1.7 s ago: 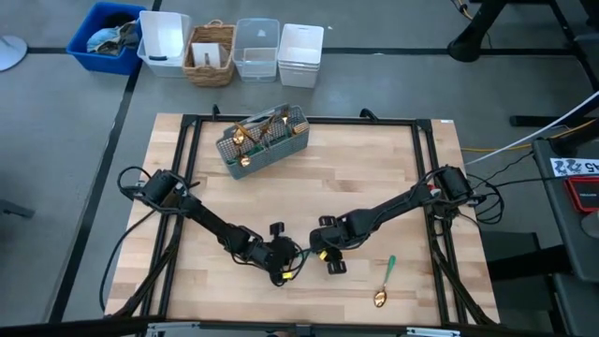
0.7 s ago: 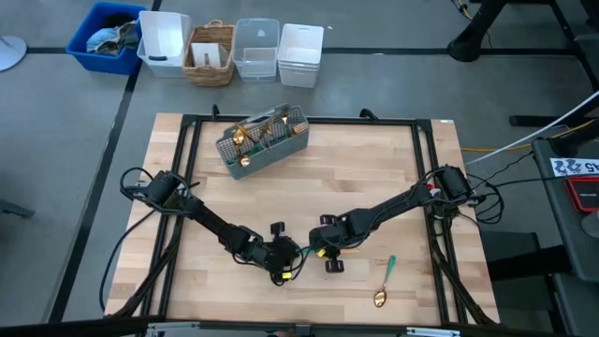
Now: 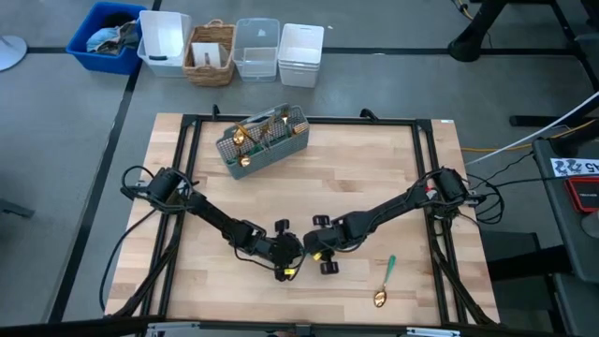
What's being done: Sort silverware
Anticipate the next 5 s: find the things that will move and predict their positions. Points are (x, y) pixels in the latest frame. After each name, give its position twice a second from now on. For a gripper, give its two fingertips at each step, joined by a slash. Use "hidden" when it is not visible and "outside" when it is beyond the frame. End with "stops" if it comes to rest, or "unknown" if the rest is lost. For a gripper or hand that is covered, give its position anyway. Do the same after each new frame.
robot's left gripper: (302, 247)/(302, 254) (302, 248)/(302, 252) (302, 249)/(302, 249) (304, 224)/(304, 225) (278, 179)/(278, 180) (269, 176)/(269, 177) (271, 177)/(272, 178) (276, 176)/(276, 177) (277, 179)/(277, 180) (277, 177)/(278, 179) (276, 169)/(278, 174)
robot's right gripper: (314, 250)/(313, 248) (309, 247)/(309, 246) (314, 244)/(314, 241) (321, 206)/(321, 204) (358, 166)/(359, 165) (359, 173)/(360, 172) (322, 160)/(322, 159) (301, 156)/(303, 145) (289, 167)/(288, 155) (288, 164)/(288, 163) (288, 158)/(288, 157)

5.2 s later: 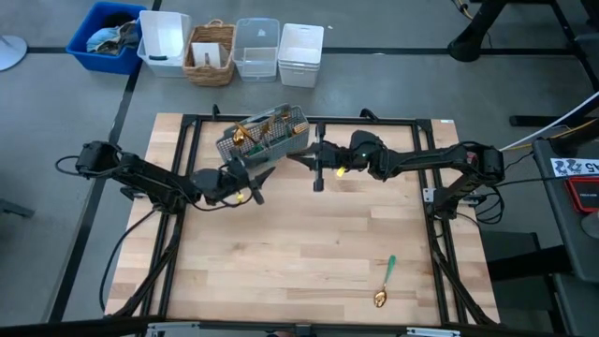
gold knife with green handle: (285, 156) (287, 139) (277, 128) (270, 134) stops
gold spoon with green handle: (386, 282) (386, 282) (386, 282) (386, 282) (386, 282) (386, 282) (386, 282) (386, 282) (386, 282) (374, 276) (355, 265)
robot's left gripper: (271, 160)/(276, 168) (266, 163)/(272, 172) (269, 190)/(272, 199) (266, 199)/(269, 208) stops
robot's right gripper: (288, 152)/(288, 152) (293, 131)/(293, 131) (279, 126)/(279, 126) (263, 135)/(263, 135) (261, 138)/(263, 131) (297, 148)/(297, 139) (369, 236)/(365, 228) (391, 278)/(386, 269) (389, 284)/(385, 276) (388, 281)/(386, 277) (384, 279)/(383, 278)

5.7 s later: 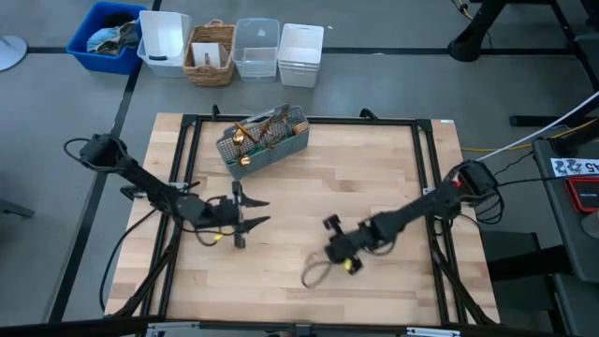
gold spoon with green handle: (328, 251) (300, 215) (292, 199) (291, 196) (289, 195) (286, 194) (251, 162) (229, 147) (231, 154) (238, 154) (238, 154)
robot's left gripper: (270, 204)/(271, 216) (263, 209)/(264, 222) (268, 194)/(270, 207) (273, 190)/(274, 202) (275, 191)/(275, 200) (276, 190)/(276, 190) (261, 168)/(261, 168) (217, 134)/(217, 134) (224, 149)/(226, 151) (222, 150)/(229, 157) (232, 171)/(235, 178)
robot's right gripper: (327, 248)/(327, 248) (290, 218)/(290, 218) (283, 199)/(283, 199) (283, 198)/(283, 198) (282, 193)/(282, 193) (283, 194)/(282, 193) (294, 184)/(294, 175) (335, 176)/(335, 166) (351, 182)/(352, 173) (361, 179)/(362, 172) (373, 176)/(375, 169)

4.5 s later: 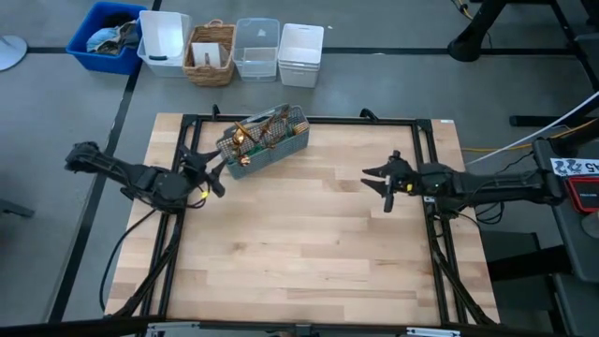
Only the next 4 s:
robot's left gripper: (222, 150)/(229, 157) (232, 171)/(235, 178) (236, 176)/(237, 182) (229, 165)/(231, 169) stops
robot's right gripper: (361, 179)/(362, 172) (373, 176)/(375, 169) stops

